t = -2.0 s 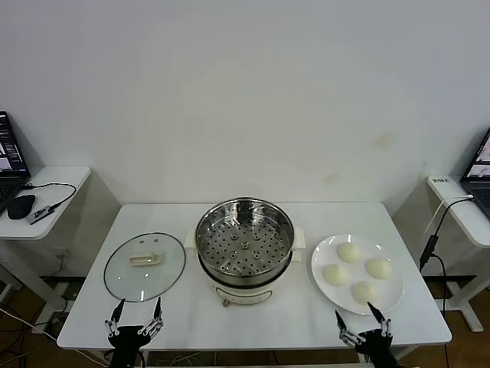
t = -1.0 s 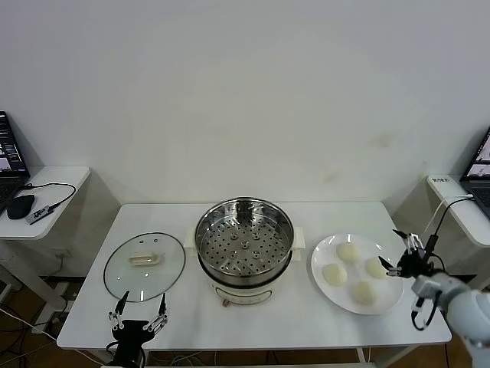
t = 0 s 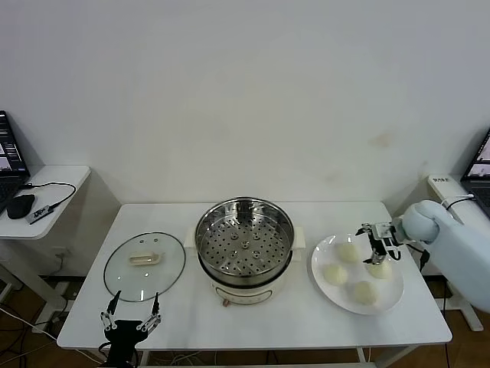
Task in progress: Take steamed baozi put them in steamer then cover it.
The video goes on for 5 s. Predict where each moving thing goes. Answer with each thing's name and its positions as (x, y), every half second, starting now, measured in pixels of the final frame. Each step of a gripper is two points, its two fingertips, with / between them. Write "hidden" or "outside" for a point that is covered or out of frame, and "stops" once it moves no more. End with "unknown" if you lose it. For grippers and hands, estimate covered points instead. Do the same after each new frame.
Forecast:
white baozi: (348, 252) (348, 252) (349, 252) (351, 251) (354, 235) (326, 210) (277, 196) (248, 209) (241, 218) stops
robot's left gripper: (123, 289)/(159, 291) (118, 288)/(154, 290) (115, 286)/(152, 288) (116, 285)/(153, 288) (119, 283)/(156, 285) (121, 280)/(158, 282) (114, 278)/(151, 280) (110, 276)/(148, 276) (112, 275)/(149, 275) (114, 275)/(152, 276) (113, 269)/(152, 270)
robot's right gripper: (356, 237)/(362, 262) (351, 240)/(357, 264) (350, 243)/(354, 261) (353, 243)/(357, 260) (357, 226)/(360, 243) (325, 186)/(329, 205) (269, 182)/(279, 201) (238, 204)/(253, 217) (233, 213)/(250, 223) (233, 209)/(257, 221) (256, 186)/(277, 207)

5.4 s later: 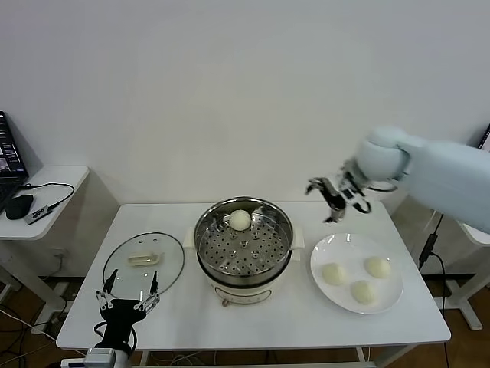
white baozi: (335, 274) (335, 274) (335, 274) (334, 274) (335, 271) (330, 253) (292, 224) (252, 207) (222, 229) (220, 240) (220, 241)
robot's left gripper: (118, 268)/(156, 270) (117, 273)/(155, 276) (114, 274)/(152, 277) (113, 275)/(150, 278) (113, 275)/(150, 277) (116, 271)/(153, 274) (118, 267)/(155, 271) (110, 266)/(149, 268) stops
robot's right gripper: (315, 200)/(329, 227) (343, 238)/(353, 266) (344, 258)/(352, 285) (335, 261)/(341, 287) (335, 265)/(339, 283) (340, 240)/(344, 259) (312, 193)/(315, 213) (249, 201)/(252, 221) (222, 224)/(224, 243) (222, 231)/(224, 251) (237, 214)/(242, 241)

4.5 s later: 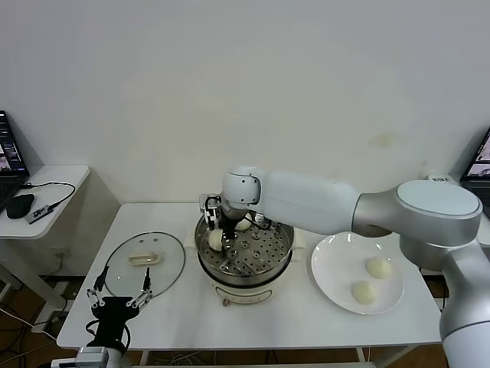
white baozi: (364, 292) (364, 292) (364, 292) (364, 292) (364, 292) (364, 292) (363, 291) (364, 272) (364, 253) (316, 212) (269, 216)
robot's left gripper: (110, 265)/(149, 266) (111, 264)/(150, 266) (119, 263)/(158, 266) (123, 268)/(161, 272) (122, 274)/(160, 278) (119, 275)/(157, 279) (118, 274)/(156, 278) (119, 273)/(157, 277) (123, 269)/(161, 273) (118, 271)/(156, 275) (109, 272)/(148, 274)
robot's right gripper: (222, 231)/(224, 251) (237, 214)/(242, 241) (297, 210)/(305, 239) (357, 246)/(365, 276) (372, 270)/(381, 299) (368, 278)/(376, 306) (361, 279)/(367, 304) (363, 278)/(368, 298) (363, 243)/(367, 263) (320, 190)/(325, 212) (257, 206)/(268, 227)

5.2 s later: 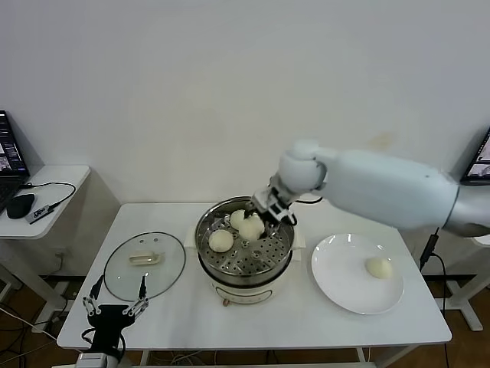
white baozi: (251, 228) (244, 248) (243, 258) stops
white baozi: (378, 268) (378, 268) (378, 268) (378, 268) (378, 268) (378, 268) (378, 268) (378, 268) (376, 256) (374, 243) (362, 231)
robot's left gripper: (106, 273)/(145, 274) (105, 274)/(145, 275) (105, 275)/(144, 275) (105, 273)/(144, 274) (110, 267)/(149, 270) (121, 266)/(159, 271) (124, 270)/(161, 275) (121, 271)/(159, 276) (121, 271)/(159, 277) (122, 271)/(159, 276) (125, 269)/(163, 274)
robot's right gripper: (245, 222)/(259, 241) (234, 244)/(253, 258) (234, 256)/(255, 267) (234, 237)/(261, 253) (275, 199)/(294, 223) (346, 214)/(357, 241) (381, 243)/(390, 270) (384, 252)/(391, 278) (377, 256)/(382, 280) (377, 251)/(382, 270) (365, 216)/(369, 237)

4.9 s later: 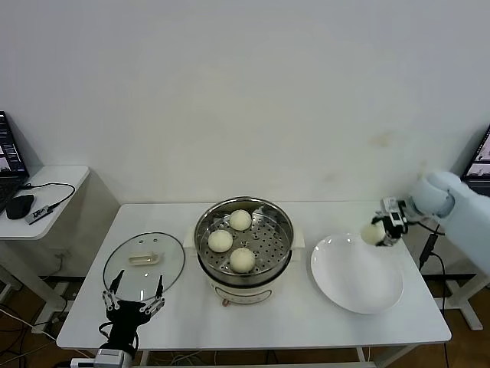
white baozi: (373, 234) (321, 218) (275, 210) (261, 231) (262, 233) stops
robot's left gripper: (125, 269)/(162, 274) (122, 268)/(160, 273) (118, 268)/(155, 272) (116, 268)/(154, 272) (116, 269)/(154, 272) (115, 267)/(153, 271) (117, 266)/(155, 269) (120, 271)/(156, 274) (113, 268)/(146, 278) (134, 258)/(149, 275) (135, 244)/(143, 262)
robot's right gripper: (372, 225)/(375, 245) (323, 190)/(326, 212) (274, 202)/(276, 224) (263, 223)/(265, 244) (266, 227)/(268, 248) (267, 214)/(269, 241) (270, 202)/(264, 231) (292, 182)/(270, 205) (353, 213)/(324, 222) (404, 250)/(370, 253) (421, 267)/(385, 267)

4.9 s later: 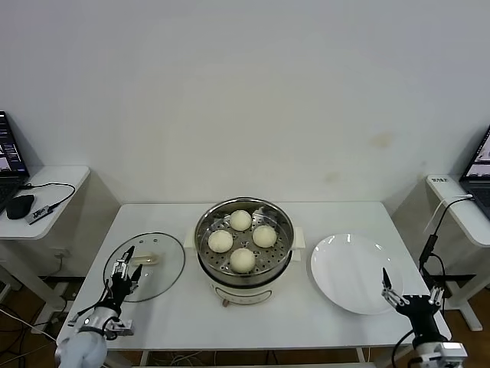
glass lid with cream handle: (145, 267) (145, 267) (145, 267) (145, 267) (136, 263) (123, 249) (159, 239) (202, 241) (231, 237) (247, 234) (245, 236)
robot's left gripper: (136, 246)/(144, 264) (133, 239)/(139, 257) (134, 228)/(141, 247) (138, 234)/(142, 245) (134, 237)/(135, 239) (116, 218)/(117, 220) (146, 201)/(148, 203) (193, 207)/(194, 209) (233, 201)/(233, 203) (246, 197)/(246, 200) (244, 200)/(244, 202)
robot's right gripper: (421, 266)/(385, 266) (421, 273)/(384, 272) (421, 276)/(385, 275) (418, 276)/(382, 275) (413, 275)/(377, 275) (404, 272)/(369, 274) (399, 273)/(365, 275) (386, 272)/(353, 276) (384, 277)/(352, 281) (385, 279)/(353, 283) (387, 281)/(355, 286)

